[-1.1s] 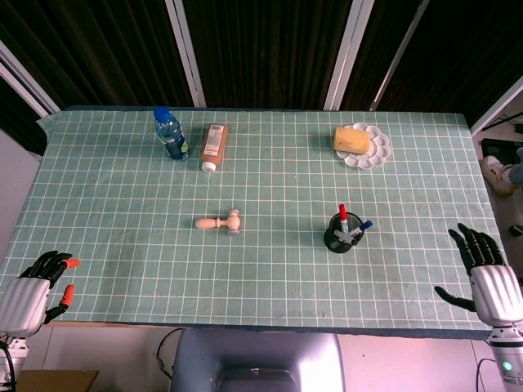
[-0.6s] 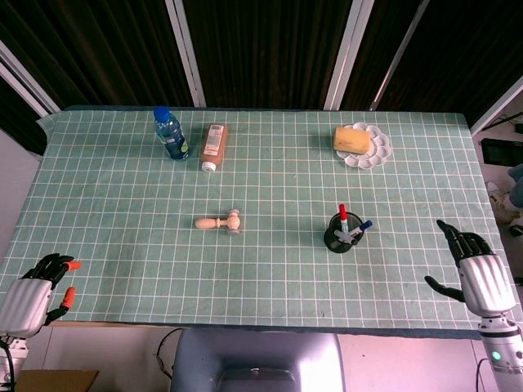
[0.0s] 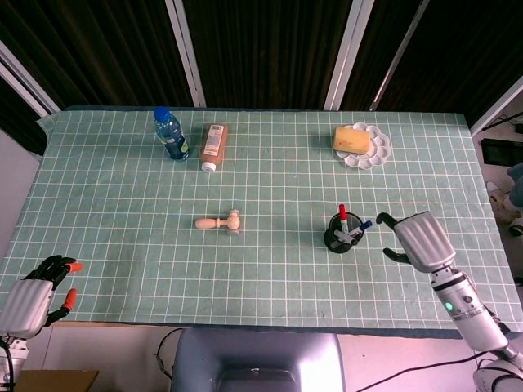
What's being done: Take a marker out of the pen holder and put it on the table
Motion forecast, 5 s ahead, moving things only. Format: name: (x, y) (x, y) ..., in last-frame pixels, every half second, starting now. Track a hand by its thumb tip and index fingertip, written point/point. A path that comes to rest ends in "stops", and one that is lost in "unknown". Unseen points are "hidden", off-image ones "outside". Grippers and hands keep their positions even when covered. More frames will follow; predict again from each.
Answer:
black-capped white marker: (345, 238) (345, 238) (345, 238) (345, 238) (347, 236) (351, 235) (343, 226) (328, 211) (324, 194) (315, 200) (310, 206)
right robot hand: (383, 250)/(378, 221) (363, 252)/(356, 224) (357, 245)/(352, 225) (351, 244)/(346, 228) (351, 242)/(350, 228) (354, 240)/(356, 228) (350, 232)/(350, 220) (342, 221)/(339, 207) (321, 197)/(320, 186) (306, 199)/(300, 181) (317, 206)/(310, 170)

